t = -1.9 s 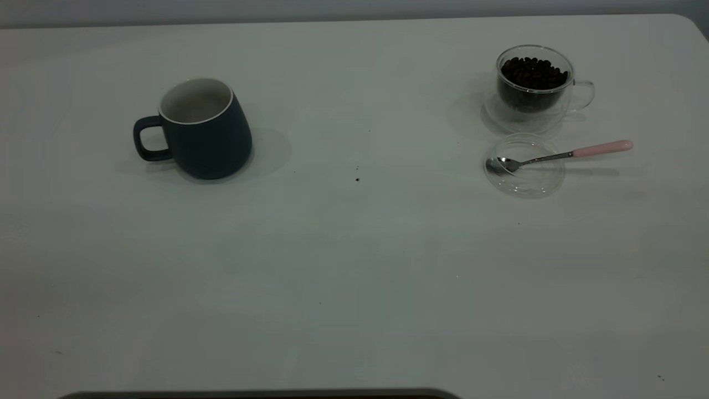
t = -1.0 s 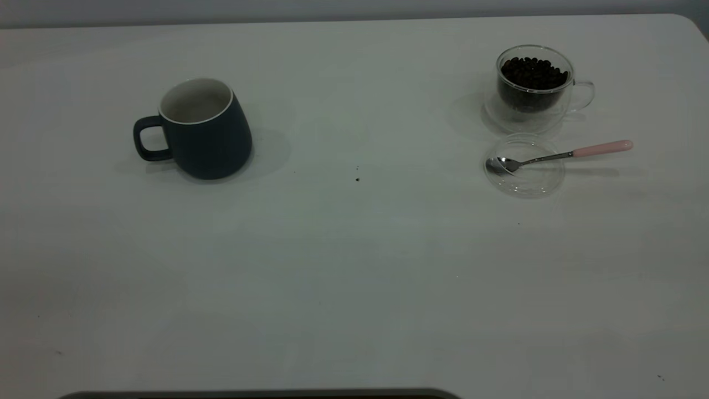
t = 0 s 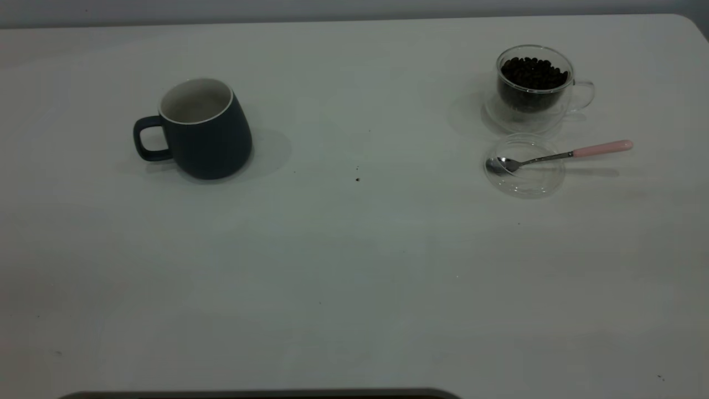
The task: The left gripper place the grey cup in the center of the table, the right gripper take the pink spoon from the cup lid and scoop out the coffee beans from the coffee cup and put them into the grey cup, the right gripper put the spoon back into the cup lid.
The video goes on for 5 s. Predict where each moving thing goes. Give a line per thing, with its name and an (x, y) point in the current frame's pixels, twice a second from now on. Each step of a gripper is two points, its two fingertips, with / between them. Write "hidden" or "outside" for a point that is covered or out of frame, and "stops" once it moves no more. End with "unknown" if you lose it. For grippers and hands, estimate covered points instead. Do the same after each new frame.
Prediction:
dark grey mug: (197, 130) (197, 130) (197, 130) (197, 130) (197, 130) (197, 130) (224, 130) (276, 133) (301, 132) (303, 133) (317, 131)
robot's left gripper: outside outside outside (29, 29)/(65, 50) (92, 78)/(85, 110) (132, 122)/(118, 153) (181, 130)/(167, 162) (243, 121)/(234, 150) (263, 121)/(259, 143) (265, 125)/(261, 146) (276, 114)/(277, 143)

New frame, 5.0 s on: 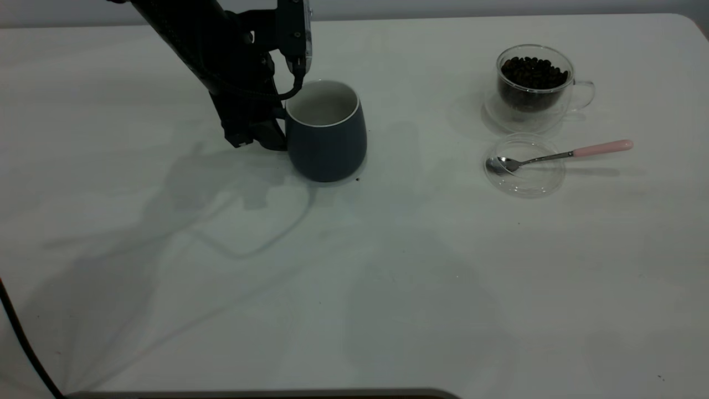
robot's left gripper: (276, 114)/(277, 143) (255, 77)/(250, 110) outside outside outside outside outside outside outside stops

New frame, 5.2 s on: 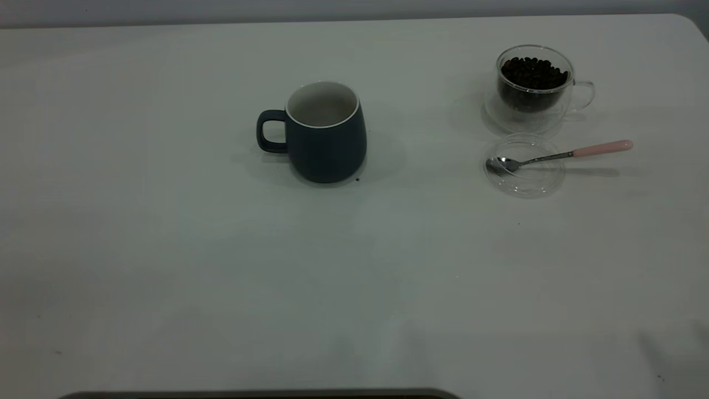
pink-handled spoon: (559, 156) (559, 156) (559, 156) (559, 156) (559, 156) (559, 156) (559, 156) (555, 155) (563, 115) (587, 36) (586, 49)
robot's right gripper: outside outside (655, 85)/(698, 97) (644, 86)/(669, 109) (624, 133)/(644, 157) (612, 119)/(625, 147) (595, 133)/(607, 162) (584, 138)/(594, 161) (592, 144)/(594, 149) (638, 29)/(639, 35) (634, 54)/(636, 59)

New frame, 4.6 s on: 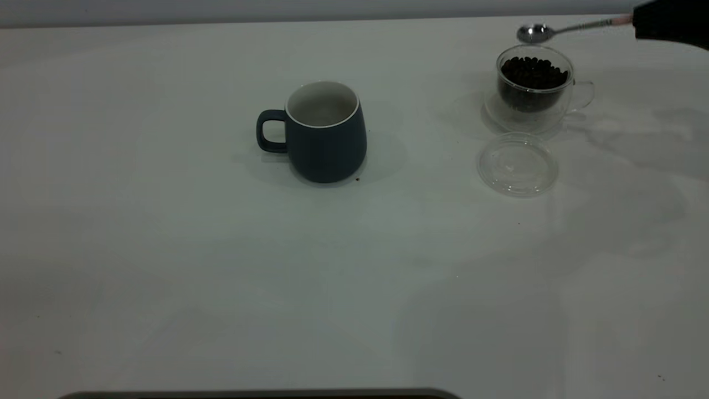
pink-handled spoon: (589, 27) (586, 52) (583, 70) (587, 66) (590, 62) (593, 55) (592, 49) (542, 56) (469, 68) (405, 75) (373, 74)
spoonful of coffee beans: (531, 75) (531, 75) (531, 75) (530, 71) (530, 68) (531, 59) (529, 49) (480, 59) (407, 74) (344, 83) (313, 86)
robot's right gripper: (636, 22)/(637, 29) (632, 57)/(634, 62) (618, 67)/(620, 73) (614, 70)/(616, 77) (618, 60)/(619, 67) (634, 56)/(634, 64) (631, 47)/(631, 55) (576, 52)/(576, 60) (509, 63)/(511, 71) (438, 66)/(440, 74) (407, 71)/(409, 77)

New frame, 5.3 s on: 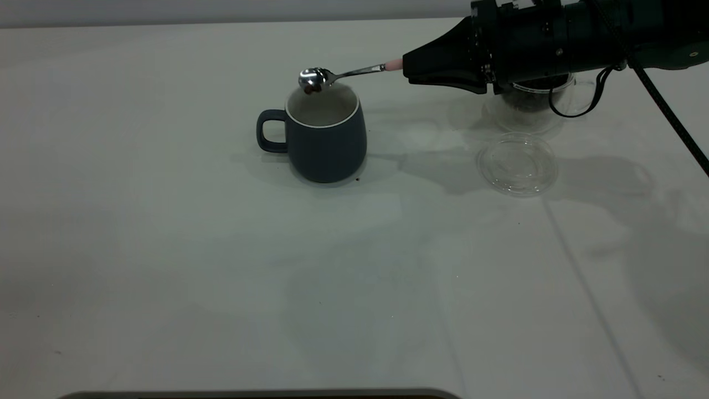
pink-handled spoon: (371, 70) (381, 64) (537, 73) (584, 114) (566, 150) (558, 160) (553, 162) stops
robot's right gripper: (409, 67)/(411, 71) (419, 57)/(422, 60) (587, 56)/(590, 61) (627, 117)/(629, 122) (602, 153)/(604, 159) (589, 162)/(591, 171) (583, 147)/(592, 176) (593, 133)/(606, 159) (685, 41)/outside outside outside

